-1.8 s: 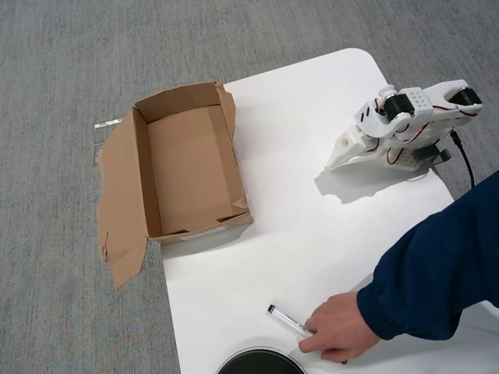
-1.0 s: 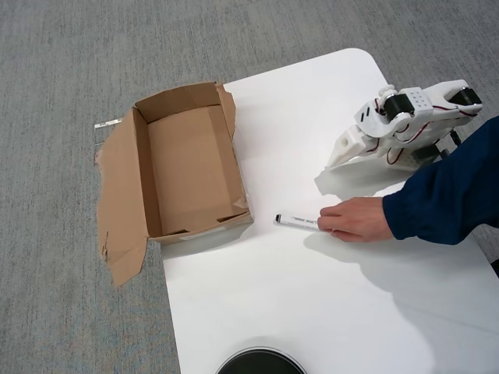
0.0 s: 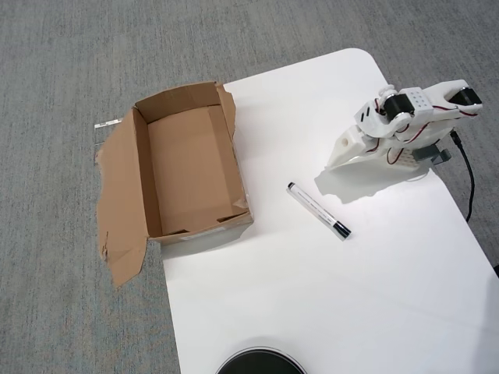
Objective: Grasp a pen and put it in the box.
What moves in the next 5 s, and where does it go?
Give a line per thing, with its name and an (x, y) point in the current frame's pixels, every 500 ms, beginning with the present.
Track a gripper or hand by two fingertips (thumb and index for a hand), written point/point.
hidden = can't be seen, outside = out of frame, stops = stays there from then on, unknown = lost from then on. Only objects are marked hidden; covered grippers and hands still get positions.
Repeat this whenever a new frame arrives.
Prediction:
gripper: (331, 164)/(332, 164) (331, 164)/(332, 164) (331, 164)/(332, 164) (331, 164)/(332, 164) (329, 160)/(329, 160) (336, 165)/(336, 165) (339, 150)/(339, 150) (324, 156)/(324, 156) (323, 169)/(324, 169) (323, 173)/(332, 168) (329, 191)/(341, 180)

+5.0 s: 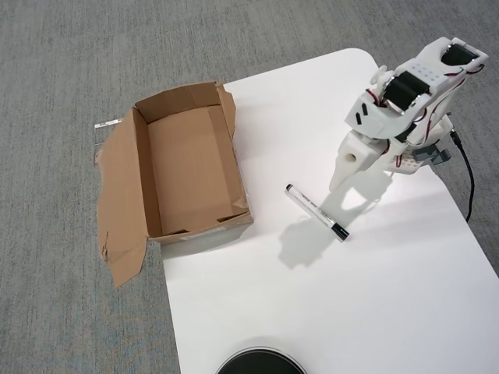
white marker pen with black cap: (317, 212) (317, 212) (341, 236) (364, 259) (360, 254) (361, 256) stops
human hand: outside (380, 260)/(387, 246) (381, 251)/(384, 238) (395, 253)/(389, 235) outside outside outside outside outside outside outside
gripper: (329, 191)/(341, 180) (317, 206)/(329, 194) (316, 207)/(328, 194) (316, 207)/(328, 194) (316, 207)/(328, 194) (315, 207)/(327, 195) (309, 208)/(299, 189) (374, 247)/(351, 229) (385, 243)/(364, 226) (385, 251)/(364, 234) (388, 257)/(366, 241)

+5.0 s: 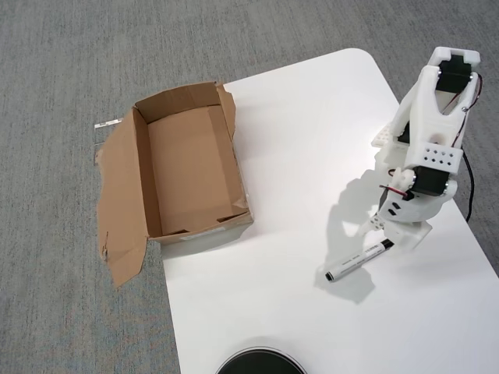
white marker pen with black cap: (363, 259) (363, 259) (363, 259) (364, 260) (364, 261) (368, 267) (366, 272) (340, 265) (310, 249) (264, 199) (215, 162)
gripper: (388, 257)/(366, 241) (383, 275)/(362, 259) (380, 275)/(360, 259) (378, 279)/(358, 263) (378, 279)/(358, 264) (377, 278)/(373, 274) (378, 280)/(373, 276) (369, 285)/(364, 281) (308, 254)/(303, 249) (255, 196)/(251, 191) (201, 162)/(200, 157)

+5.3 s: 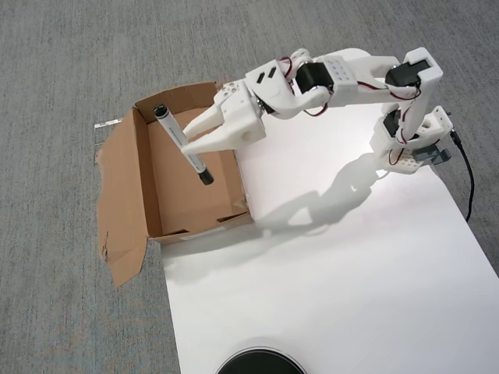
white marker pen with black cap: (184, 145) (182, 146) (185, 156) (189, 167) (194, 177) (198, 187) (199, 192) stops
gripper: (183, 148)/(182, 143) (176, 143)/(178, 141) (180, 156)/(184, 156) (181, 159)/(193, 160) (181, 160)/(199, 162) (173, 133)/(189, 139) (187, 118)/(202, 127) (242, 121)/(254, 130) (278, 137)/(289, 144) (289, 146)/(298, 152) (294, 146)/(300, 153)

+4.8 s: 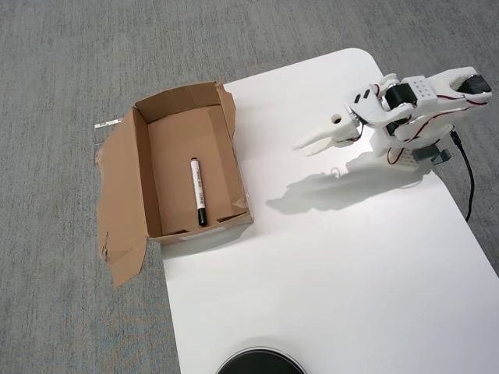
gripper: (292, 147)/(300, 153) (295, 153)/(302, 159) (307, 161)/(308, 161) (324, 164)/(324, 164) (331, 164)/(331, 164) stops

